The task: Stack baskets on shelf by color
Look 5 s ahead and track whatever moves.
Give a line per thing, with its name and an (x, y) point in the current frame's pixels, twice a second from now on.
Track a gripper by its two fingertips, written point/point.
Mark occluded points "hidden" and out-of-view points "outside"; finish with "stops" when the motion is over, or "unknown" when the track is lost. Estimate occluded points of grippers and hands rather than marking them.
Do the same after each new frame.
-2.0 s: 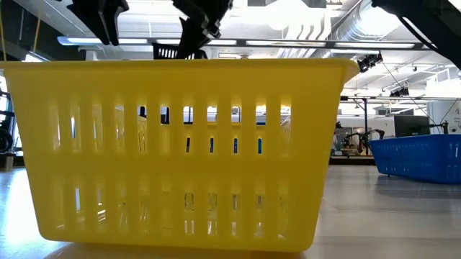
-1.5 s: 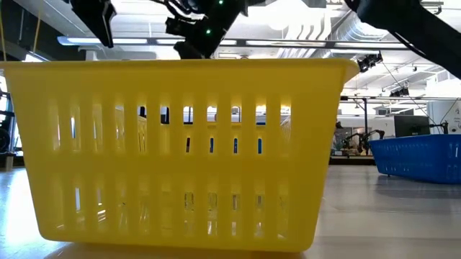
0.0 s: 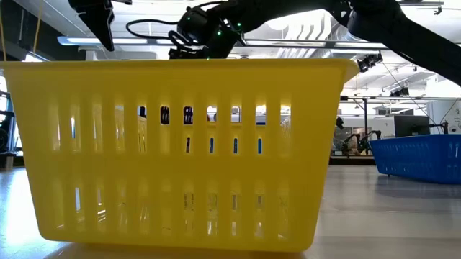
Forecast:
blue plastic basket: (251, 158) (251, 158) (251, 158) (251, 158) (251, 158) (251, 158) (251, 158) (251, 158) (254, 158) (258, 157) (264, 129)
robot's left gripper: (112, 51)/(111, 50) (112, 51)/(111, 50) (110, 48)/(107, 44) (97, 66)/(92, 63) (104, 64)/(100, 60) (110, 63)/(108, 58) (111, 62)/(111, 57) (110, 63)/(111, 57) (110, 63)/(112, 58) (110, 63)/(112, 58) (121, 60)/(124, 56)
robot's right gripper: (180, 110)/(180, 110) (175, 102)/(179, 102) (181, 82)/(187, 84) (215, 82)/(221, 84) (269, 92)/(270, 91) (328, 91)/(326, 92) (274, 107)/(272, 110) (263, 125)/(261, 127) (268, 149)/(266, 149) (273, 154)/(273, 154) (274, 86)/(274, 86)

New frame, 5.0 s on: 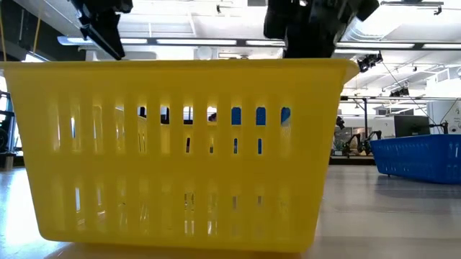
blue plastic basket: (264, 129) hidden hidden hidden hidden (278, 117) (277, 124) (277, 132) stops
robot's left gripper: (121, 60)/(124, 56) (137, 51)/(139, 49) (137, 50)/(142, 48) (137, 50)/(142, 48) (136, 50)/(141, 48) (136, 51)/(141, 48) (130, 55)/(134, 53) (111, 75)/(111, 71) (97, 107)/(92, 109) (93, 122)/(86, 127) (92, 136)/(85, 142)
robot's right gripper: (274, 86)/(274, 86) (267, 47)/(267, 47) (282, 63)/(282, 63) (289, 97)/(289, 97) (290, 116)/(290, 116) (291, 120)/(290, 120) (286, 109)/(285, 107) (281, 92)/(281, 91) (276, 80)/(277, 79) stops

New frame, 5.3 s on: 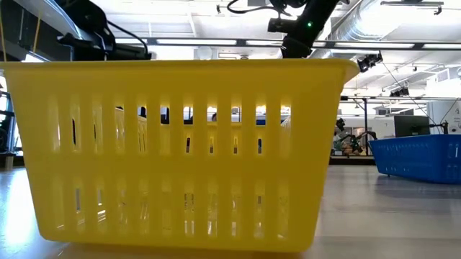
yellow plastic basket: hidden hidden hidden hidden hidden (131, 59) (147, 60) (163, 61) (177, 62) (185, 65) (187, 64)
robot's left gripper: (91, 143)/(83, 149) (89, 147)/(89, 148) (91, 140)/(91, 141) (91, 117)/(91, 117) (100, 82)/(100, 82) (122, 42)/(122, 42) (142, 30)/(142, 30) (154, 43)/(154, 43) (154, 59)/(154, 59) (156, 63)/(156, 63) (156, 63)/(156, 63)
robot's right gripper: (277, 80)/(277, 79) (276, 80)/(278, 79) (276, 80)/(278, 79) (276, 80)/(278, 79) (275, 79)/(278, 80) (259, 68)/(264, 72) (224, 11)/(228, 20) (223, 4)/(228, 13) (229, 8)/(235, 17) (204, 33)/(210, 42) (197, 50)/(203, 59)

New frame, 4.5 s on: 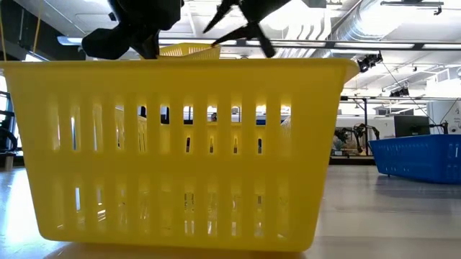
yellow plastic basket: (185, 65) (187, 64) (191, 56) (196, 53) (197, 67) (218, 70) (222, 82) (225, 95) (227, 107) (226, 117) (225, 126)
robot's left gripper: (156, 63)/(156, 63) (156, 63)/(156, 63) (161, 63)/(160, 63) (164, 63)/(158, 70) (172, 47)/(165, 60) (153, 44)/(150, 52) (135, 50)/(134, 53) (139, 58)/(135, 55) (137, 61)/(135, 59) stops
robot's right gripper: (204, 33)/(210, 42) (197, 50)/(203, 59) (202, 61)/(203, 62) (207, 67)/(207, 67) (216, 77)/(216, 77) (235, 74)/(235, 74) (250, 64)/(250, 64) (243, 88)/(243, 88) (245, 109)/(245, 109) (246, 113)/(246, 113) (241, 109)/(248, 113)

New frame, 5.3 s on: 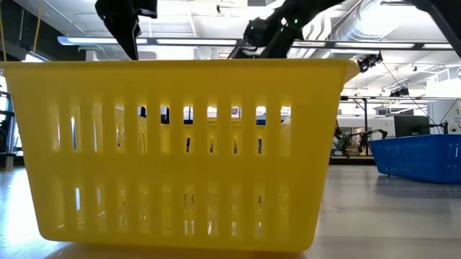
blue plastic basket: (428, 158) (428, 158) (428, 158) (428, 158) (428, 158) (428, 158) (428, 158) (408, 138) (384, 114) (279, 47) (261, 35)
robot's left gripper: (136, 62)/(134, 60) (125, 80)/(122, 78) (125, 80)/(122, 79) (124, 81)/(122, 78) (124, 81)/(122, 78) (123, 81)/(123, 78) (123, 81)/(123, 78) (127, 80)/(127, 78) (134, 79)/(134, 78) stops
robot's right gripper: (242, 99)/(248, 104) (256, 80)/(262, 84) (294, 77)/(298, 80) (338, 69)/(340, 71) (395, 53)/(392, 59) outside/(453, 99) outside outside (395, 74)/(395, 75) (283, 21)/(283, 21) (266, 18)/(266, 18)

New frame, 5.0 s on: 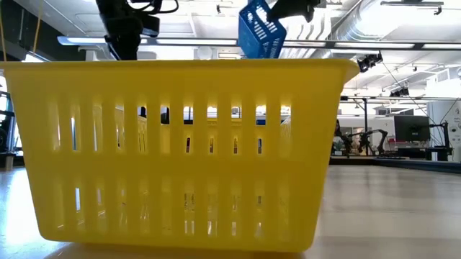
blue plastic basket: (261, 35) (269, 72) (277, 108) (277, 119) (277, 123) (277, 127) stops
robot's left gripper: (135, 79)/(136, 77) (134, 79)/(138, 75) (134, 79)/(138, 75) (133, 79)/(138, 75) (134, 78)/(138, 74) (134, 72)/(136, 66) (125, 57)/(119, 48) (132, 20)/(118, 1) (142, 14)/outside (157, 27)/(121, 20) (159, 49)/(115, 57)
robot's right gripper: (266, 18)/(266, 18) (277, 68)/(277, 68) (284, 101)/(284, 101) (285, 109)/(285, 109) (282, 102)/(282, 100) (278, 79)/(280, 83) (281, 58)/(287, 66) (301, 34)/(311, 45) (307, 29)/(319, 40) (307, 38)/(319, 48) (308, 41)/(319, 51)

